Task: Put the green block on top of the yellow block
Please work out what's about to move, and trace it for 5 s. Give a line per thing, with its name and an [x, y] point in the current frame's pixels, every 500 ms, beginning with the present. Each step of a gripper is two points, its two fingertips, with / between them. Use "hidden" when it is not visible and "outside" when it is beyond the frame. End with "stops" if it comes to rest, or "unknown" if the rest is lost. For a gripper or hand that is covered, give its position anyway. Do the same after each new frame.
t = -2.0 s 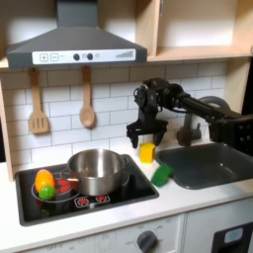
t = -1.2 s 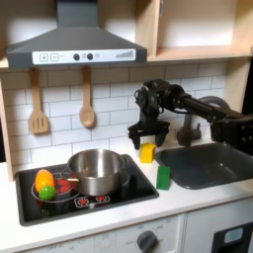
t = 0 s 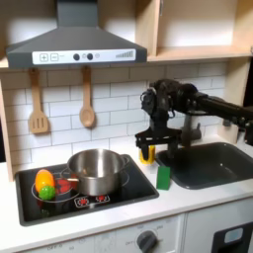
gripper: [147, 157]/[167, 155] [165, 170]/[188, 168] [152, 173]/[175, 173] [143, 173]/[165, 174] [152, 173]/[174, 174] [162, 173]/[184, 174] [158, 174]/[179, 174] [152, 171]/[173, 172] [150, 174]/[171, 174] [154, 180]/[175, 180] [158, 183]/[172, 184]

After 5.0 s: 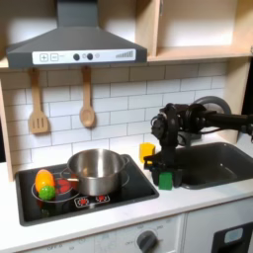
green block: [165, 179] [165, 177] [161, 169] [159, 161] [159, 153] [156, 149] [153, 145] [154, 142] [155, 141] [150, 137] [147, 136]
gripper: [158, 183]/[172, 184] [159, 182]/[170, 183] [153, 172]/[164, 172] [149, 165]/[159, 164] [152, 155]/[162, 154] [148, 151]/[158, 150] [144, 148]/[154, 146] [145, 144]/[155, 143] [147, 143]/[156, 142] [141, 140]/[150, 139] [138, 138]/[148, 136]

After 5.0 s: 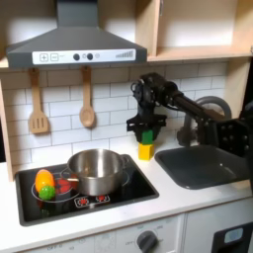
gripper: [138, 138]/[148, 136] [134, 142]/[152, 139] [137, 144]/[154, 141] [140, 142]/[159, 139] [144, 155]/[163, 153] [156, 168]/[177, 166] [160, 171]/[181, 169] [156, 176]/[177, 174] [155, 179]/[176, 178] [155, 179]/[176, 178] [148, 165]/[168, 164]

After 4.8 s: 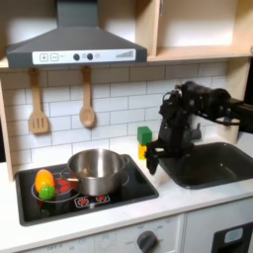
gripper: [153, 172]/[173, 171] [139, 162]/[158, 160] [122, 158]/[141, 155] [114, 153]/[133, 150] [104, 157]/[122, 153] [96, 161]/[114, 156] [90, 168]/[108, 163] [87, 176]/[106, 172] [86, 178]/[105, 173] [90, 180]/[109, 175] [96, 179]/[115, 174]

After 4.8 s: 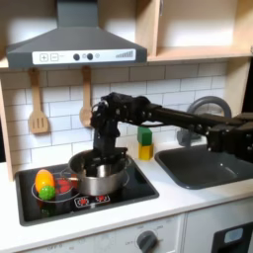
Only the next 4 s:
steel pot: [97, 172] [104, 172] [109, 172] stops
gripper: [93, 180]/[112, 175] [101, 179]/[120, 174] [105, 178]/[123, 174] [102, 170]/[120, 165] [103, 165]/[122, 161] [114, 160]/[133, 156] [128, 165]/[148, 161] [145, 178]/[165, 175] [159, 190]/[180, 188]

